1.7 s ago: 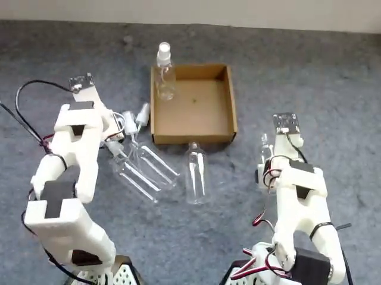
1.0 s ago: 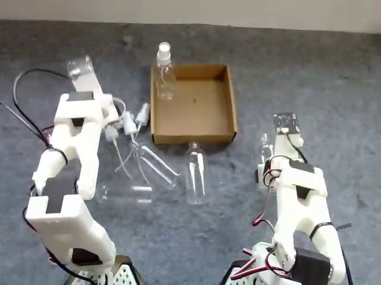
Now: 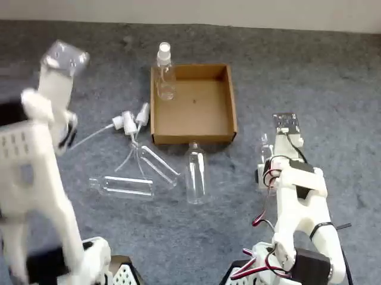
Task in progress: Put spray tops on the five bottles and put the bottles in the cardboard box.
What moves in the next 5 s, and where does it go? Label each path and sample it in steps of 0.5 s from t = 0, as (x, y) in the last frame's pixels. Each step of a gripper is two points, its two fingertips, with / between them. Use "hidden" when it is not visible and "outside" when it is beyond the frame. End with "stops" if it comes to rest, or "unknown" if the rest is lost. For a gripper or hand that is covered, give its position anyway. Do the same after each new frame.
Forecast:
clear plastic bottle: (266, 163) (266, 163) (266, 163) (266, 163) (266, 163) (291, 170) (314, 175) hidden hidden hidden hidden
left gripper: (46, 148)/(58, 153) (50, 155)/(62, 160) (54, 162)/(65, 167) (54, 162)/(65, 166) (54, 161)/(65, 163) (88, 165)/(100, 167) (89, 168)/(101, 170) stops
right gripper: (258, 172)/(279, 170) (258, 172)/(279, 170) (258, 172)/(279, 170) (258, 172)/(279, 170) (258, 172)/(279, 170) (283, 178)/(302, 179) (307, 184)/(325, 189) (304, 170)/(323, 175) (304, 171)/(323, 176) (300, 173)/(320, 179) (269, 134)/(293, 132)

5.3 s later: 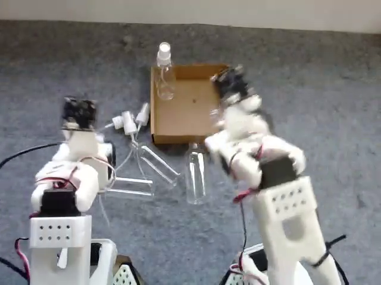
clear plastic bottle: (226, 131) (183, 163) (166, 173) (166, 173) (166, 172) (168, 168) (177, 168) (186, 162) (193, 148) (199, 133) (183, 126)
white spray top with tube: (95, 177) (102, 135) (86, 137) (99, 137) (122, 139) (140, 144) (153, 151) (166, 143) (178, 127) (189, 110) (173, 104)
left gripper: (82, 148)/(96, 147) (74, 115)/(92, 105) (50, 124)/(68, 110) (64, 123)/(83, 110) (95, 126)/(115, 116) (118, 131)/(138, 125) (131, 137)/(153, 134) (142, 140)/(164, 140) (144, 140)/(165, 141) (142, 137)/(161, 141) (146, 141)/(170, 153)
right gripper: (215, 142)/(239, 132) (168, 173)/(190, 157) (155, 189)/(176, 169) (155, 189)/(176, 169) (155, 188)/(176, 167) (152, 179)/(176, 160) (155, 175)/(181, 158) (164, 171)/(191, 150) (170, 151)/(200, 132) (175, 127)/(207, 115) (158, 122)/(190, 109)

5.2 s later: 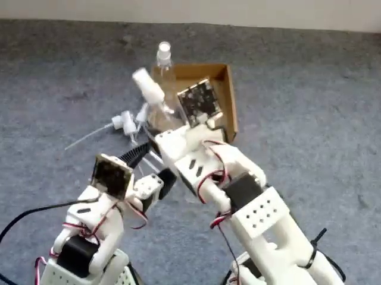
clear plastic bottle: (171, 125) (189, 141) (195, 125) (171, 147) (164, 154) (174, 142) (198, 111) (215, 86) (206, 81) (199, 79) (199, 78)
white spray top with tube: (160, 105) (184, 123) (192, 108) (159, 135) (150, 142) (162, 129) (194, 97) (216, 70) (206, 67) (199, 66) (199, 64)
left gripper: (149, 144)/(177, 162) (156, 140)/(184, 160) (142, 136)/(172, 146) (110, 128)/(140, 131) (107, 126)/(138, 130) (101, 131)/(133, 132) (96, 135)/(125, 133) (92, 138)/(118, 134) stops
right gripper: (145, 125)/(177, 109) (158, 130)/(194, 117) (175, 117)/(206, 107) (158, 154)/(180, 136) (151, 162)/(173, 144) (161, 147)/(183, 132) (185, 112)/(209, 102) (202, 83)/(228, 78) (194, 80)/(218, 76) (189, 80)/(212, 75) (188, 78)/(211, 73)

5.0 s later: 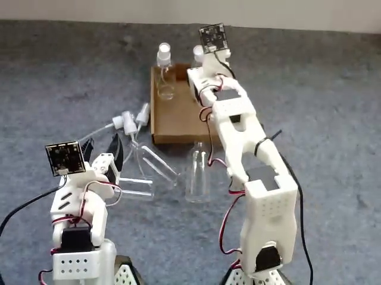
clear plastic bottle: (198, 173) (198, 173) (198, 173) (198, 173) (198, 173) (198, 173) (198, 173) (198, 173) (198, 173) (200, 173) (211, 174)
right gripper: (188, 78)/(211, 73) (188, 74)/(211, 69) (187, 74)/(213, 69) (187, 74)/(215, 68) (187, 74)/(217, 68) (185, 66)/(215, 61) (187, 43)/(219, 37) (185, 56)/(220, 48) (182, 93)/(215, 83) (186, 164)/(214, 154) (200, 174)/(224, 167)

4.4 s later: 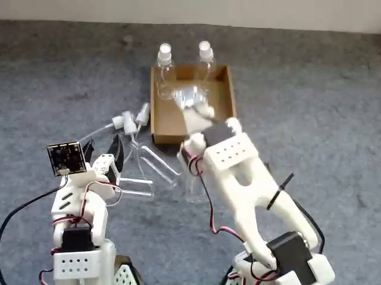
clear plastic bottle: (198, 173) (209, 174) (220, 174) (270, 173) (282, 175) (284, 175) (283, 175) (285, 176) (292, 179) hidden hidden
clear plastic bottle: (122, 187) (122, 187) (122, 187) (122, 187) (122, 187) (122, 187) (122, 187) (120, 198) (121, 185) stops
white spray top with tube: (133, 140) (133, 140) (133, 140) (133, 140) (133, 140) (131, 142) (129, 144) (113, 141) (96, 163) (107, 178) (108, 179)
left gripper: (92, 139)/(117, 134) (92, 139)/(118, 135) (91, 139)/(118, 136) (82, 144)/(114, 141) (87, 129)/(116, 126) (102, 124)/(124, 123) (119, 122)/(133, 123) (107, 115)/(120, 116) (88, 129)/(104, 132) (101, 148)/(117, 151) (103, 150)/(118, 153)
right gripper: (183, 162)/(212, 151) (197, 172)/(222, 164) (212, 183)/(232, 177) (262, 185)/(282, 183) (273, 187)/(294, 185) (276, 188)/(296, 185) (276, 188)/(296, 185) (277, 188)/(297, 186) (283, 186)/(303, 188) (285, 173)/(305, 175) (299, 163)/(321, 167)

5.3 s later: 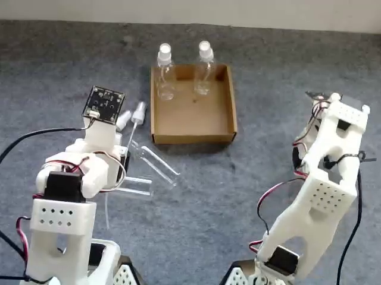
clear plastic bottle: hidden hidden hidden hidden (166, 181) (166, 181) (169, 177) (171, 181) (171, 182) (171, 182) (175, 178)
white spray top with tube: (108, 179) (108, 179) (104, 162) (100, 144) (100, 131) (120, 142) (121, 142) (112, 141) (127, 144) (122, 141) (132, 144)
left gripper: (103, 150)/(118, 153) (103, 150)/(118, 153) (90, 139)/(109, 136) (77, 129)/(100, 120) (72, 122)/(98, 109) (96, 129)/(122, 122) (95, 132)/(122, 124) (85, 132)/(113, 123) (103, 132)/(128, 126) (96, 132)/(122, 123) (107, 134)/(133, 126)
right gripper: (296, 164)/(327, 164) (311, 129)/(332, 137) (254, 154)/(275, 150) (196, 178)/(218, 164) (149, 197)/(173, 175) (149, 197)/(173, 175) (153, 192)/(176, 171) (155, 195)/(179, 174) (156, 196)/(179, 175) (156, 196)/(179, 175) (159, 189)/(184, 169)

